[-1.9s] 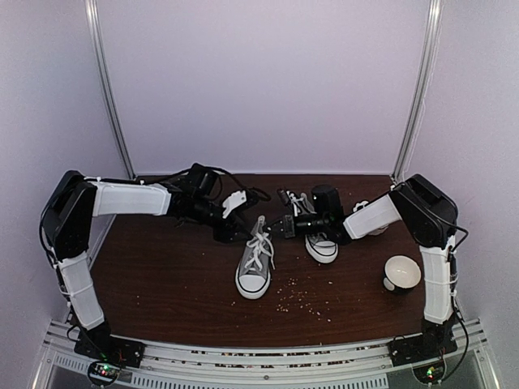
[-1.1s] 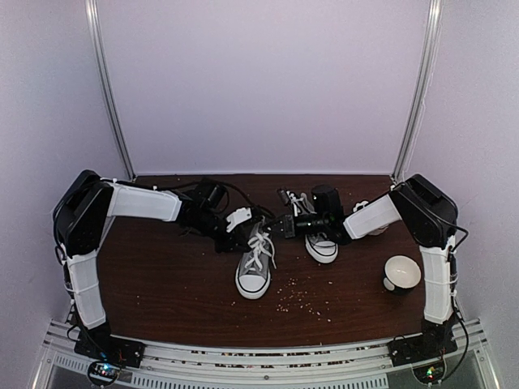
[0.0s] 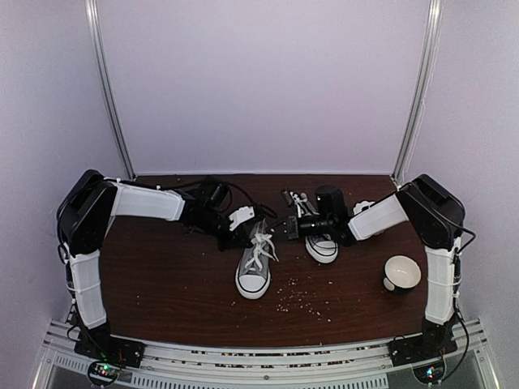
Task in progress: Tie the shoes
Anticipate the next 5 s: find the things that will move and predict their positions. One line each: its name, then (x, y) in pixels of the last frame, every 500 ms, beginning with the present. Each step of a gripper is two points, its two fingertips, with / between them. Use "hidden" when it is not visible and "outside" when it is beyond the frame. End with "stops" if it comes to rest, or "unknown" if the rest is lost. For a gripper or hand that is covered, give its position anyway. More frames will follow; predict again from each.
robot's left gripper: (251, 246)/(251, 246) (241, 247)/(241, 247) (238, 247)/(238, 248) (240, 232)/(243, 242) (263, 224)/(266, 235) (265, 233)/(267, 240) (264, 235)/(266, 242) (264, 234)/(266, 242) (266, 234)/(268, 241) (265, 241)/(266, 246) (261, 243)/(263, 248)
robot's right gripper: (267, 230)/(267, 230) (276, 240)/(276, 240) (280, 245)/(280, 245) (278, 243)/(281, 242) (279, 235)/(283, 233) (273, 244)/(275, 243) (272, 245)/(273, 245) (272, 250)/(272, 250) (276, 246)/(276, 246) (285, 252)/(285, 252) (291, 267)/(291, 267)

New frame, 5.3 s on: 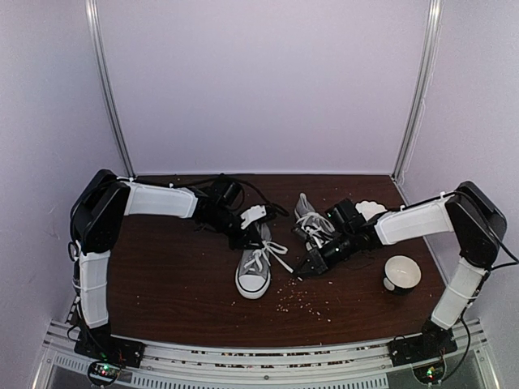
robot's left gripper: (261, 244)/(262, 248) (261, 244)/(261, 248) (261, 244)/(261, 248) (261, 244)/(261, 248) (261, 244)/(261, 248) (256, 228)/(256, 240) (252, 232)/(252, 242) (257, 236)/(257, 243) (249, 234)/(249, 234) (245, 236)/(245, 236) (242, 238)/(242, 238)
robot's right gripper: (293, 275)/(293, 275) (292, 268)/(297, 265) (280, 243)/(288, 237) (276, 251)/(283, 245) (278, 252)/(279, 251) (278, 250)/(278, 250) (278, 250)/(278, 250) (278, 250)/(278, 250) (275, 260)/(276, 260) (273, 265)/(273, 265) (275, 268)/(275, 268)

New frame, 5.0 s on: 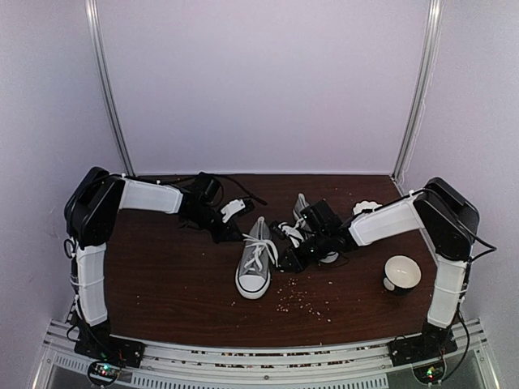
robot's left gripper: (242, 239)/(242, 239) (237, 242)/(237, 242) (233, 250)/(233, 250) (233, 251)/(233, 251) (235, 253)/(235, 253) (222, 247)/(227, 256) (246, 238)/(247, 245) (240, 255)/(240, 260) (244, 239)/(245, 246) (248, 239)/(249, 244) (245, 245)/(245, 245)
robot's right gripper: (275, 268)/(275, 268) (276, 270)/(276, 270) (277, 263)/(277, 263) (278, 263)/(278, 263) (277, 263)/(278, 263) (281, 255)/(286, 251) (283, 251)/(287, 248) stops

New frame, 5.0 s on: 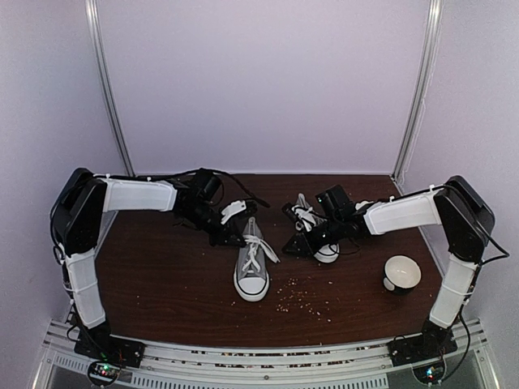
robot's left gripper: (245, 245)/(245, 245) (238, 255)/(238, 255) (233, 259)/(233, 259) (230, 260)/(230, 260) (213, 201)/(224, 230) (231, 165)/(244, 182) (252, 223)/(256, 244) (258, 229)/(261, 245) (257, 234)/(260, 245) (257, 237)/(259, 246) (252, 237)/(254, 244)
robot's right gripper: (283, 251)/(288, 248) (283, 251)/(287, 248) (271, 245)/(276, 243) (271, 247)/(277, 250) (283, 199)/(306, 194) (301, 135)/(323, 135) (268, 239)/(279, 248) (266, 237)/(276, 250) (264, 238)/(274, 251) (264, 240)/(272, 250) (267, 242)/(269, 244)

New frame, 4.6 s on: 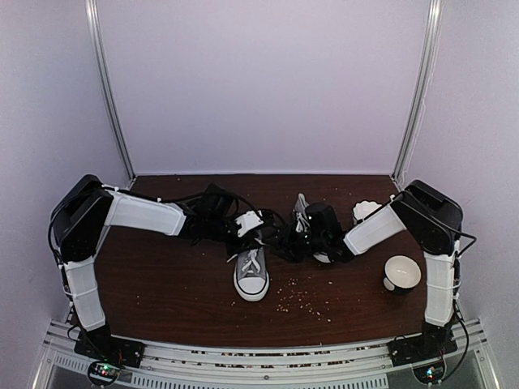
robot's left gripper: (257, 237)/(259, 246) (252, 238)/(254, 244) (250, 232)/(254, 244) (234, 222)/(236, 231) (232, 233)/(234, 243) (237, 236)/(238, 249) (241, 235)/(242, 242) (240, 240)/(240, 240) (238, 239)/(238, 239) (235, 233)/(235, 233) (233, 236)/(233, 236)
robot's right gripper: (264, 240)/(271, 249) (268, 244)/(269, 244) (269, 244)/(274, 249) (277, 233)/(288, 235) (270, 238)/(282, 244) (266, 235)/(276, 242) (267, 239)/(276, 246) (267, 239)/(275, 246) (268, 241)/(271, 243) (270, 253)/(270, 253) (271, 259)/(271, 260)

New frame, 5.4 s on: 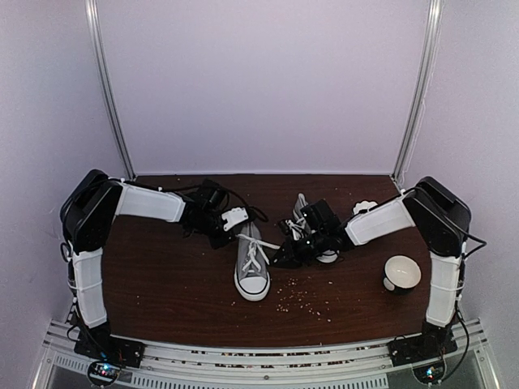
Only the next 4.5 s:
robot's left gripper: (233, 239)/(233, 239) (233, 238)/(233, 238) (224, 226)/(229, 238) (245, 216)/(248, 225) (249, 230)/(250, 233) (252, 233)/(252, 233) (235, 238)/(235, 238) (223, 244)/(223, 244) (221, 251)/(221, 251) (223, 249)/(226, 256)
robot's right gripper: (271, 265)/(271, 265) (271, 267)/(271, 267) (274, 253)/(281, 256) (280, 245)/(289, 248) (281, 246)/(289, 248) (281, 247)/(289, 249) (279, 246)/(287, 249) (270, 250)/(280, 256) (263, 244)/(270, 250) (265, 245)/(265, 246)

